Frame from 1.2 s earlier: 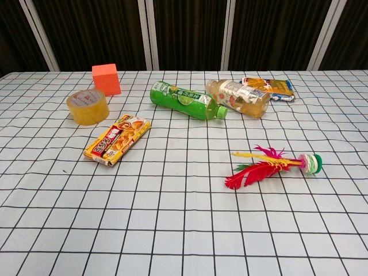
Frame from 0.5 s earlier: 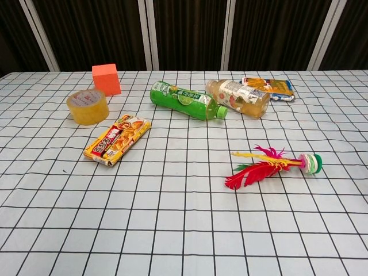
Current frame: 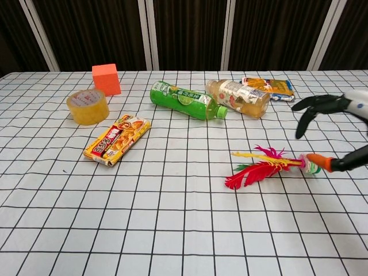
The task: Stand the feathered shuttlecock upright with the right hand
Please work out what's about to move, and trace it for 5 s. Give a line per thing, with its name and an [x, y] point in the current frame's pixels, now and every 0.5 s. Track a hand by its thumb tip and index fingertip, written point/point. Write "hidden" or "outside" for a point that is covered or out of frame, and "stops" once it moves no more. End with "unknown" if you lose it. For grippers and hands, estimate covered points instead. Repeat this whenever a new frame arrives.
colorful feathered shuttlecock: [275, 167] [275, 167] [275, 167] [275, 168] [275, 170] [262, 150] [259, 127] [264, 112] [287, 111] [304, 113] [313, 115]
right five-fingered robot hand: [308, 156]/[298, 137] [244, 167]/[241, 154] [235, 162]/[233, 150] [238, 160]/[236, 151] [242, 154]/[241, 151] [235, 114]/[236, 110] [256, 84]/[256, 79] [278, 67]/[278, 60] [302, 65]/[303, 58] [324, 71]/[322, 62] [335, 75]/[327, 64]

